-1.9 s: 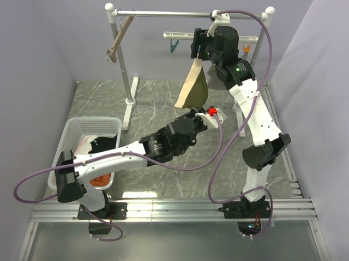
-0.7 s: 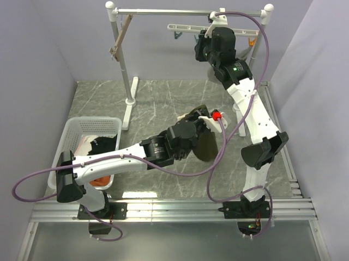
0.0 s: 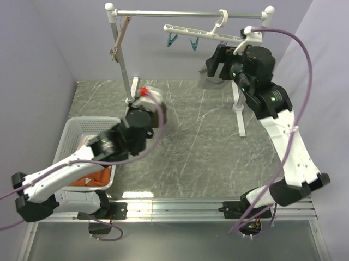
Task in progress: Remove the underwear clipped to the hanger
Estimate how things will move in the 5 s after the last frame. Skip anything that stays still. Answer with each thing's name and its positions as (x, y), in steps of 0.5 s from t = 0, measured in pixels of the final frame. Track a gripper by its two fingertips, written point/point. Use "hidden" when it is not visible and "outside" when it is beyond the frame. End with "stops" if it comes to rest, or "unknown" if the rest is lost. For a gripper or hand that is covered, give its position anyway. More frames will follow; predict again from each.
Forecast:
olive green underwear: (151, 113) (104, 137) (82, 136) (83, 141) stops
grey underwear: (219, 72) (227, 70) (223, 69) (229, 71) (228, 71) (228, 71) (226, 71) (226, 71) (227, 74) (223, 76) (224, 85)
robot's left gripper: (137, 103)/(137, 103) (83, 111)/(84, 111) (67, 109)/(68, 109) (83, 132)/(104, 127) (118, 98)/(140, 98) (184, 104)/(198, 115) (203, 91)/(216, 102) (206, 71)/(216, 82) (216, 88)/(216, 88) (209, 84)/(209, 84) (216, 107)/(216, 107)
robot's right gripper: (207, 61)/(227, 62) (202, 83)/(222, 84) (210, 90)/(231, 89) (214, 99)/(236, 99) (233, 100)/(256, 105) (239, 95)/(260, 104) (232, 97)/(250, 105) (229, 105)/(247, 113) (226, 106)/(244, 113) (225, 104)/(243, 111) (226, 71)/(243, 76)

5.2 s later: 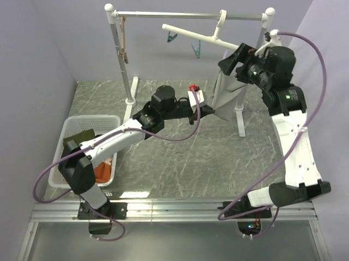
grey underwear: (228, 92) (229, 94) (229, 95) (228, 96) (233, 102) (236, 101) (231, 101) (225, 103) (214, 105) (209, 104) (213, 105)
white clip hanger: (209, 39) (208, 39) (208, 39) (204, 37) (206, 36) (215, 37) (217, 37) (217, 38) (215, 40) stops
robot's left gripper: (215, 112)/(215, 112) (218, 116)/(218, 116) (222, 114)/(222, 114) (222, 114)/(222, 114) (220, 113)/(220, 113) (220, 113)/(220, 113) (221, 116)/(221, 116) (210, 119)/(210, 119) (189, 122)/(189, 122) (179, 118)/(179, 118) (188, 123)/(188, 123)
robot's right gripper: (219, 63)/(236, 69) (219, 53)/(237, 61) (217, 54)/(234, 62) (219, 53)/(222, 55) (214, 52)/(229, 60) (227, 58)/(245, 63) (240, 71)/(258, 76) (236, 78)/(253, 82) (220, 93)/(232, 86) (240, 87)/(257, 87) (240, 73)/(253, 77)

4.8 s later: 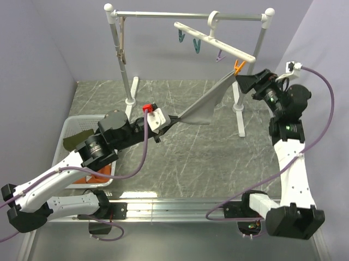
grey underwear: (209, 104) (219, 106) (234, 106) (234, 107) (233, 107) (225, 144) (209, 148) (148, 137) (95, 126) (97, 136) (100, 136)
white clip hanger: (213, 41) (214, 39) (216, 38) (215, 37) (215, 37) (214, 34) (219, 37) (212, 37) (215, 36) stops
robot's left gripper: (181, 119)/(181, 119) (198, 128)/(198, 128) (224, 127)/(224, 127) (230, 130)/(230, 130) (234, 129)/(234, 129) (233, 129)/(233, 129) (213, 125)/(213, 125) (142, 106)/(142, 106) (74, 105)/(74, 105) (98, 132)/(100, 132) (98, 133)/(116, 126)
robot's right gripper: (238, 76)/(251, 80) (243, 70)/(258, 76) (236, 69)/(255, 75) (238, 71)/(259, 77) (239, 60)/(254, 65) (248, 63)/(249, 63) (233, 61)/(255, 68) (224, 68)/(246, 73) (217, 86)/(237, 88) (216, 96)/(237, 98) (217, 103)/(236, 105)

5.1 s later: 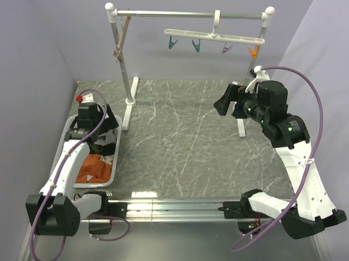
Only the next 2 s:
robot's left gripper: (97, 129)/(115, 122) (107, 111)/(122, 106) (133, 111)/(133, 111) (131, 107)/(141, 108) (131, 104)/(141, 104)
robot's right gripper: (215, 104)/(235, 105) (214, 100)/(232, 101) (213, 98)/(220, 98) (207, 98)/(223, 99) (211, 95)/(227, 96)

